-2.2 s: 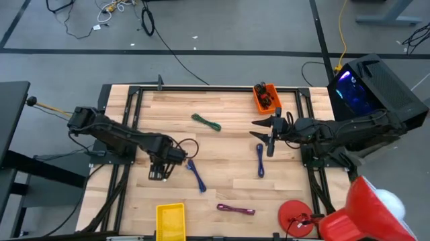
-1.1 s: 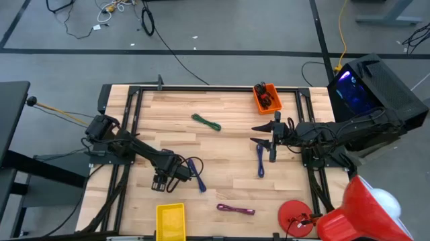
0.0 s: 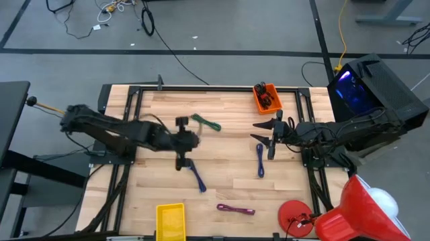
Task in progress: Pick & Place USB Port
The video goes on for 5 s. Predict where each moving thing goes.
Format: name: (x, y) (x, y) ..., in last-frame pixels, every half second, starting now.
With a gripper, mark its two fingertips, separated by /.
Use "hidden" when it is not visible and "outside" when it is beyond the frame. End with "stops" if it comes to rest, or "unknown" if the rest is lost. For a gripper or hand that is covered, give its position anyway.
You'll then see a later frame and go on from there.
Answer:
black USB cable: (196, 137) (212, 136) (229, 134) (236, 134) (236, 133) (237, 127) (249, 120) (257, 108) (267, 104) (270, 103) (270, 101)
robot's left gripper: (199, 140)/(199, 141) (228, 131)/(228, 132) (239, 133)/(239, 134) (242, 134)/(241, 135) (241, 135)/(241, 136) (242, 129)/(242, 132) (240, 122)/(241, 126) (240, 123)/(240, 127) (238, 135)/(237, 139) (236, 149)/(235, 153) (234, 156)/(233, 159)
robot's right gripper: (251, 135)/(253, 125) (250, 133)/(252, 124) (248, 133)/(250, 123) (243, 134)/(245, 124) (244, 130)/(244, 129) (246, 123)/(246, 123) (257, 112)/(257, 112) (271, 105)/(271, 105) (286, 104)/(286, 104) (286, 106)/(286, 106) (280, 102)/(280, 102)

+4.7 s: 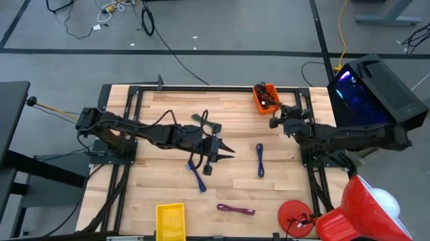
robot's left gripper: (235, 153)/(234, 157) (234, 156)/(233, 160) (233, 158)/(232, 161) (232, 159)/(230, 163) (231, 159)/(230, 163) (230, 159)/(229, 163) (227, 152)/(227, 156) stops
robot's right gripper: (281, 106)/(281, 106) (280, 101)/(280, 101) (277, 102)/(277, 102) (277, 102)/(278, 102) (273, 99)/(276, 98) (266, 99)/(270, 97) (244, 130)/(245, 126) (245, 159)/(245, 155) (257, 158)/(258, 154) (261, 165)/(264, 161) (258, 167)/(260, 164)

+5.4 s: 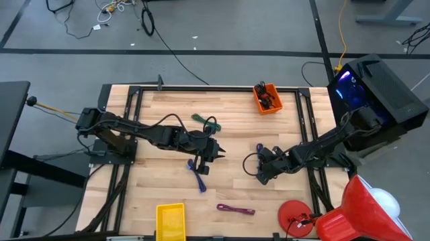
dark purple bundled cable: (260, 160) (260, 160) (260, 160) (259, 160) (258, 160) (257, 159) (256, 159) (255, 159) (252, 156) (250, 149) (248, 129)
robot's left gripper: (225, 152)/(225, 156) (225, 152)/(225, 156) (225, 152)/(224, 156) (225, 152)/(224, 156) (225, 152)/(224, 156) (224, 152)/(224, 156) (224, 152)/(223, 156) (224, 152)/(223, 156) (224, 152)/(223, 156) (225, 152)/(225, 155) (234, 138)/(234, 142)
robot's right gripper: (257, 167)/(260, 164) (258, 163)/(260, 160) (261, 166)/(263, 162) (258, 167)/(261, 164) (258, 165)/(258, 164) (258, 163)/(258, 163) (257, 166)/(260, 161) (256, 167)/(259, 162) (256, 165)/(256, 164) (254, 153)/(254, 153) (253, 131)/(253, 131)

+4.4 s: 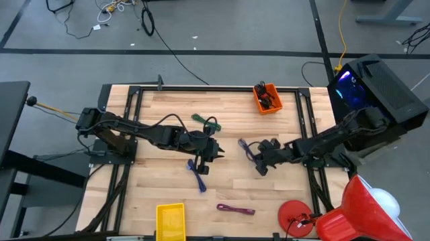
dark purple bundled cable: (250, 153) (248, 133) (247, 124) (247, 123) (246, 122) (245, 122) (244, 121) (246, 123) (244, 121) (243, 117) (246, 115)
robot's left gripper: (224, 152)/(224, 156) (232, 142)/(232, 146) (241, 123)/(241, 127) (241, 119)/(241, 123) (241, 120)/(241, 123) (241, 120)/(241, 124) (241, 121)/(241, 125) (244, 123)/(244, 127) (244, 128)/(244, 131) (244, 125)/(244, 133) (240, 120)/(240, 130)
robot's right gripper: (255, 157)/(255, 157) (253, 134)/(253, 134) (251, 131)/(251, 131) (250, 129)/(250, 129) (249, 129)/(249, 129) (245, 128)/(245, 128) (243, 128)/(243, 128) (242, 127)/(242, 127) (242, 124)/(242, 124) (242, 124)/(242, 124) (247, 121)/(247, 121)

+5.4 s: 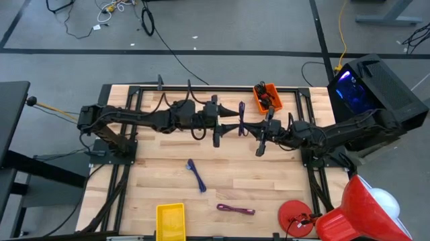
dark purple bundled cable: (242, 119) (232, 128) (223, 136) (212, 149) (196, 180) (180, 211) (174, 218) (170, 220) (170, 220) (175, 219) (176, 219)
robot's left gripper: (240, 115)/(241, 125) (240, 113)/(241, 120) (239, 117)/(239, 117) (215, 147)/(215, 147) (188, 183)/(188, 183) (177, 205)/(177, 205) (178, 221)/(178, 221) (172, 216)/(172, 216) (172, 215)/(173, 216) (171, 212)/(175, 216) (170, 187)/(175, 193)
robot's right gripper: (242, 125)/(242, 125) (240, 127)/(240, 127) (242, 123)/(243, 121) (255, 116)/(257, 112) (256, 115)/(258, 112) (257, 112)/(259, 109) (256, 114)/(258, 111) (256, 114)/(258, 111) (256, 115)/(258, 111) (256, 115)/(258, 112) (241, 124)/(243, 120)

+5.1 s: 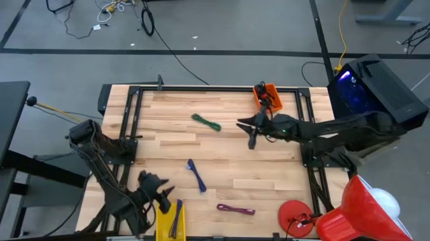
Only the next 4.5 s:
green bundled cable: (206, 122) (206, 122) (206, 122) (206, 122) (204, 121) (201, 120) (198, 118) (203, 122) (209, 125) (217, 131)
robot's left gripper: (170, 181)/(174, 187) (172, 159)/(177, 166) (174, 154)/(179, 161) (174, 153)/(179, 160) (174, 153)/(180, 160) (175, 152)/(181, 159) (178, 143)/(185, 148) (183, 127)/(191, 131) (198, 128)/(205, 134) (213, 129)/(219, 136)
robot's right gripper: (237, 123)/(238, 120) (215, 123)/(217, 118) (210, 129)/(213, 121) (213, 127)/(216, 119) (215, 130)/(219, 123) (216, 127)/(216, 127) (211, 123)/(211, 122) (223, 119)/(223, 119) (225, 123)/(225, 123) (229, 132)/(229, 131)

